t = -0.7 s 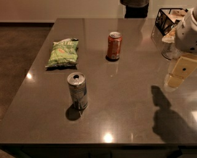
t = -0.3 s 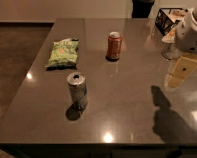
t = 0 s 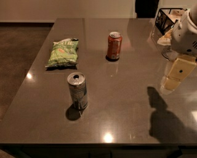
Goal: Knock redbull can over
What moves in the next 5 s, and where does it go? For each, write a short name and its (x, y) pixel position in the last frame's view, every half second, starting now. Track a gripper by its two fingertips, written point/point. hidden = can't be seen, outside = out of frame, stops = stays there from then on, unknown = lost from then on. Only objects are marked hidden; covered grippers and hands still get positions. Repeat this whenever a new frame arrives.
silver and blue Red Bull can: (78, 91) (78, 91) (78, 91) (78, 91) (78, 91) (78, 91) (76, 91) (78, 87) (86, 78) (97, 76) (106, 77)
robot gripper: (164, 92)/(158, 43) (148, 101)/(144, 51) (123, 107)/(122, 56) (98, 112)/(102, 60) (83, 117)/(91, 66) (76, 116)/(84, 70) (70, 103)/(78, 74) (70, 90)/(77, 73) (78, 81)/(84, 64) (90, 81)/(93, 64) (99, 83)/(100, 66)

